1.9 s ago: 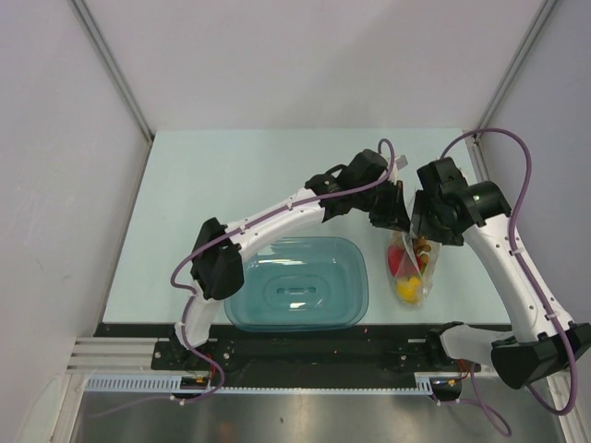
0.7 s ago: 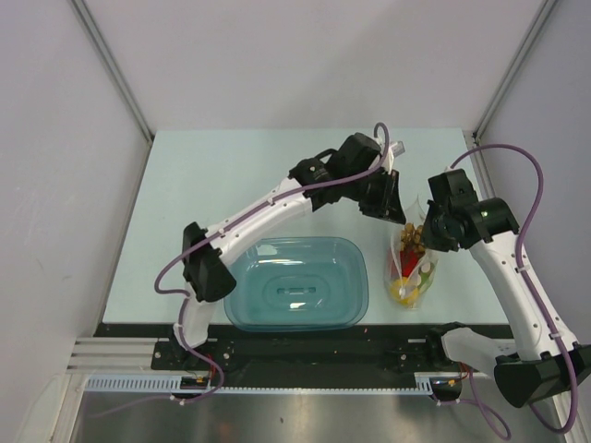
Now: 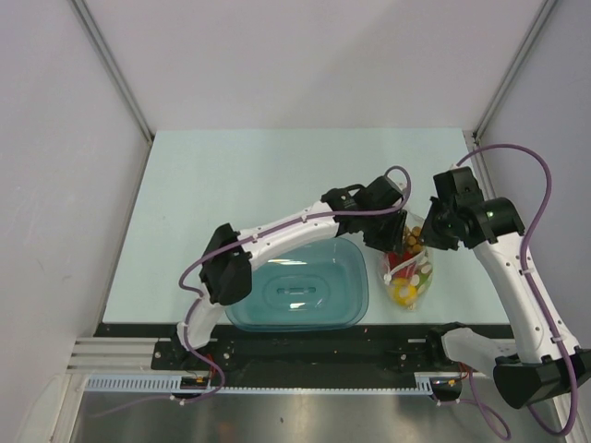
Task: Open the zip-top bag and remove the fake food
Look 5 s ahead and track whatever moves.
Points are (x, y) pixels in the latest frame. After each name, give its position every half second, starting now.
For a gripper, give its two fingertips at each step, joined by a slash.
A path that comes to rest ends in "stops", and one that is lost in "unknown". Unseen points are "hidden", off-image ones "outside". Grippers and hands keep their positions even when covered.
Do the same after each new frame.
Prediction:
clear zip-top bag: (408, 263) (409, 268) (409, 269) (418, 259) (421, 260) (423, 263) (423, 260) (422, 258) (422, 258) (419, 259) (417, 265)
tan longan bunch: (413, 243) (414, 246) (415, 249) (425, 234) (421, 235) (397, 248) (350, 252) (336, 263) (336, 270) (331, 272) (331, 272)
red bell pepper: (401, 264) (402, 262) (403, 265) (414, 261) (415, 263) (411, 268) stops
yellow lemon: (402, 291) (400, 292) (403, 293) (408, 290) (414, 291) (424, 296) (424, 295) (424, 294) (423, 294) stops
green starfruit: (423, 278) (423, 280) (425, 281) (433, 279) (435, 274) (434, 269) (433, 267) (432, 267) (431, 267) (429, 267) (430, 273)
green apple: hidden hidden hidden hidden (427, 250) (423, 251) (418, 247) (416, 246) (416, 246) (416, 246) (421, 250)
robot's left gripper: (391, 253)/(402, 255) (389, 269)/(401, 273) (406, 273)/(406, 273) (420, 255)/(420, 255) (414, 250)/(414, 250) (372, 269)/(372, 269) (321, 277)/(321, 277) (332, 282)/(332, 282) (324, 291)/(342, 289) (381, 259)/(388, 262) (416, 258)/(419, 258)
robot's right gripper: (424, 241)/(424, 241) (425, 247)/(425, 247) (427, 253)/(427, 253) (439, 250)/(439, 250) (444, 246)/(444, 246) (454, 240)/(454, 240) (450, 235)/(450, 235) (446, 236)/(446, 236) (444, 239)/(444, 239) (438, 240)/(438, 240) (438, 242)/(438, 242)

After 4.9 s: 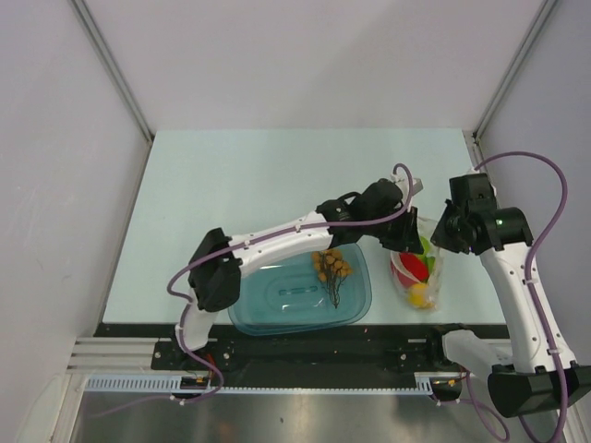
clear zip-top bag: (416, 263) (421, 272) (423, 280) (425, 282) (426, 282) (423, 277) (426, 275) stops
red bell pepper: (409, 269) (415, 268) (416, 268) (417, 269) hidden (422, 266) (425, 262) (397, 256) (332, 266) (299, 277) (300, 273)
green starfruit: (428, 269) (436, 288) (439, 289) (441, 290) stops
green apple: (418, 247) (428, 259) (434, 267) (437, 269) (439, 268) (438, 262) stops
robot's left gripper: (420, 252)/(422, 252) (411, 263)/(419, 265) (401, 268)/(426, 275) (403, 268)/(431, 273) (413, 268)/(430, 271) (413, 261)/(431, 265) (414, 257)/(432, 260) (402, 248)/(419, 254) (319, 258)/(336, 265) (286, 277)/(304, 279) (295, 271)/(313, 274)
robot's right gripper: (438, 242)/(438, 242) (438, 247)/(438, 247) (434, 252)/(434, 252) (432, 257)/(432, 257) (435, 260)/(435, 260) (445, 263)/(445, 263) (451, 262)/(451, 262) stops

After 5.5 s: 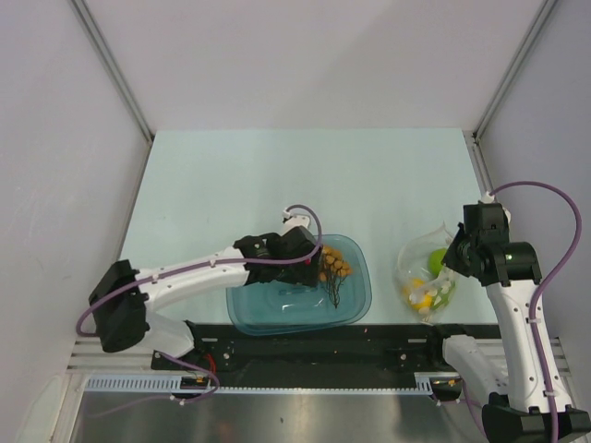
clear zip-top bag: (427, 272) (424, 272) (425, 274) (425, 275) (424, 285) (422, 290) (424, 292) (424, 291) (416, 283) (411, 276) (420, 273)
yellow lemon: (417, 294) (417, 295) (418, 297) (418, 298) (417, 303) (416, 307) (416, 308) (416, 301) (418, 284) (422, 269) (423, 269)
green starfruit: (441, 294) (441, 294) (441, 294) (440, 294) (439, 297) (439, 299) (440, 299) (437, 299) (418, 296) (403, 294) (411, 293)
green apple: (440, 262) (439, 262) (437, 262) (436, 261) (432, 264) (429, 271) (430, 275) (427, 275) (414, 270) (404, 265) (410, 270)
robot's left gripper: (284, 271)/(314, 276) (371, 251)/(387, 256) (417, 276)/(424, 276) (426, 277)/(437, 277) (405, 285)/(427, 291) (400, 293)/(425, 301) (404, 304)/(426, 311) (400, 289)/(419, 298) (395, 263)/(415, 276) (416, 262)/(435, 274) (412, 267)/(426, 283)
robot's right gripper: (450, 263)/(450, 263) (442, 261)/(442, 261) (439, 259)/(439, 259) (438, 260)/(438, 260) (438, 266)/(438, 266) (437, 273)/(437, 273) (437, 274)/(437, 274) (441, 274)/(441, 274) (447, 273)/(447, 273) (450, 262)/(450, 262) (458, 256)/(458, 256)

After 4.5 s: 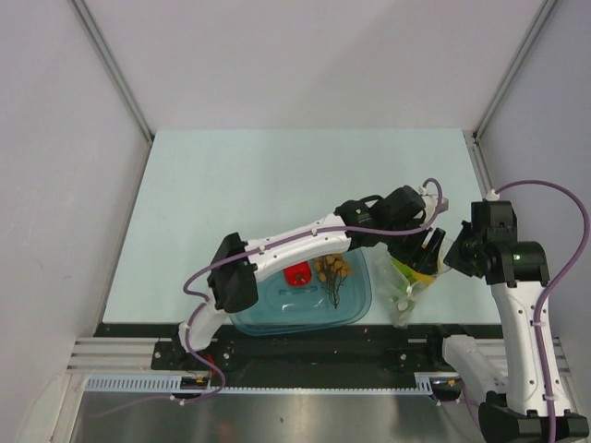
clear zip-top bag: (411, 276) (420, 273) (423, 271) (426, 267) (426, 265) (426, 265) (426, 265) (424, 265) (415, 267) (412, 270) (410, 278)
yellow lemon: (422, 269) (422, 269) (449, 279) (410, 255) (299, 268) (263, 280) (265, 281) (265, 275) stops
green starfruit: (403, 294) (411, 293) (415, 292) (418, 289) (418, 287) (418, 287) (422, 288) (423, 289) (422, 291) (419, 294) (417, 302)
green apple: (404, 265) (410, 270) hidden (421, 261) (420, 260) (420, 260) (421, 261) (420, 261) (416, 261) (411, 264) (414, 269)
robot's left gripper: (417, 262)/(435, 274) (412, 267)/(426, 283) (447, 274)/(451, 290) (408, 250)/(419, 266) (279, 261)/(301, 269) (247, 278)/(270, 283) (254, 278)/(278, 284) (267, 258)/(296, 264) (379, 235)/(382, 236) (418, 258)/(418, 258) (418, 268)/(418, 268)
robot's right gripper: (450, 262)/(450, 262) (458, 256)/(458, 256) (458, 256)/(458, 256) (464, 256)/(464, 256) (462, 252)/(462, 252) (462, 251)/(462, 251) (462, 253)/(462, 253) (457, 253)/(457, 253) (440, 252)/(440, 252) (432, 252)/(432, 252) (430, 254)/(430, 254)

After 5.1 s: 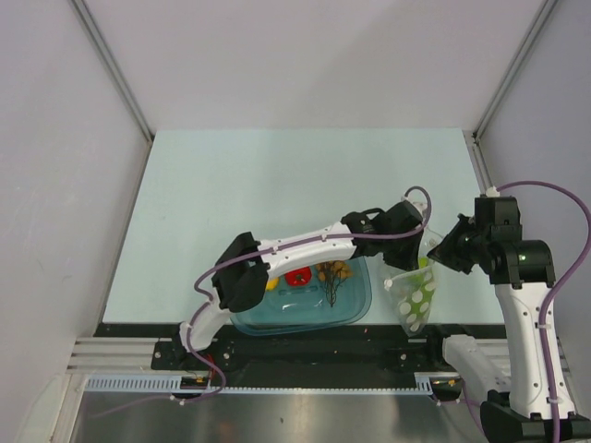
clear zip-top bag: (410, 280) (397, 262) (398, 267) (399, 270) (398, 272) (395, 274) (395, 274) (397, 269) (395, 266) (402, 255) (403, 245)
tan longan bunch: (331, 271) (331, 271) (331, 271) (331, 271) (328, 273) (323, 276) stops
green starfruit: (416, 304) (393, 285) (389, 285) (387, 285) (385, 283) (382, 281) (382, 281) (385, 277) (402, 268) (418, 259) (420, 246)
green apple: (415, 269) (399, 259) (392, 267) (387, 272) (382, 275) (377, 279) (377, 280) (379, 278) (378, 265) (389, 257) (390, 244)
robot's left gripper: (417, 271)/(417, 271) (401, 251)/(402, 251) (399, 273)/(401, 274) (388, 270)/(401, 277) (387, 265)/(407, 277) (375, 268)/(395, 282) (378, 270)/(392, 280) (385, 267)/(400, 277) (402, 255)/(416, 266) (419, 253)/(431, 264) (413, 230)/(432, 235)
robot's right gripper: (430, 254)/(430, 254) (417, 235)/(417, 235) (419, 260)/(419, 260) (426, 255)/(426, 255) (427, 254)/(427, 254) (426, 255)/(426, 255) (427, 255)/(427, 255) (433, 256)/(433, 256) (439, 257)/(439, 257) (450, 248)/(450, 248) (444, 238)/(444, 238)

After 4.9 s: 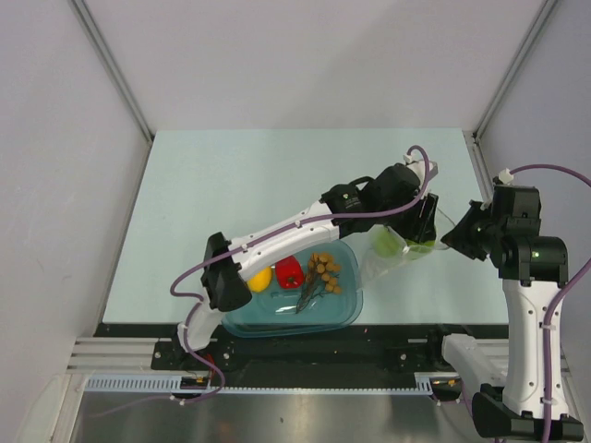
clear zip-top bag: (401, 244) (408, 249) (414, 255) (434, 263) (432, 263) (431, 264) (430, 265) (429, 266) (420, 264) (411, 265) (408, 266)
green starfruit: (419, 244) (420, 253) (421, 263) (423, 261) (358, 240) (290, 278) (253, 308) (249, 313) stops
green apple: (386, 242) (398, 250) (411, 257) (434, 252) (433, 271) (433, 274) (433, 274) (432, 275) (420, 274) (407, 274) (406, 274)
robot's left gripper: (415, 228)/(433, 235) (422, 239)/(441, 238) (420, 254)/(434, 258) (428, 244)/(438, 260) (372, 216)/(390, 225) (266, 270)/(285, 271) (238, 306)/(256, 303) (238, 303)/(270, 300) (308, 258)/(328, 263) (411, 240)/(414, 241) (414, 254)/(414, 254)
robot's right gripper: (445, 239)/(445, 239) (444, 238)/(444, 238) (448, 243)/(448, 243) (451, 247)/(451, 247) (456, 251)/(456, 251) (452, 253)/(452, 253) (448, 257)/(448, 257) (447, 258)/(447, 258) (433, 253)/(433, 253) (422, 253)/(422, 253) (422, 253)/(422, 253)

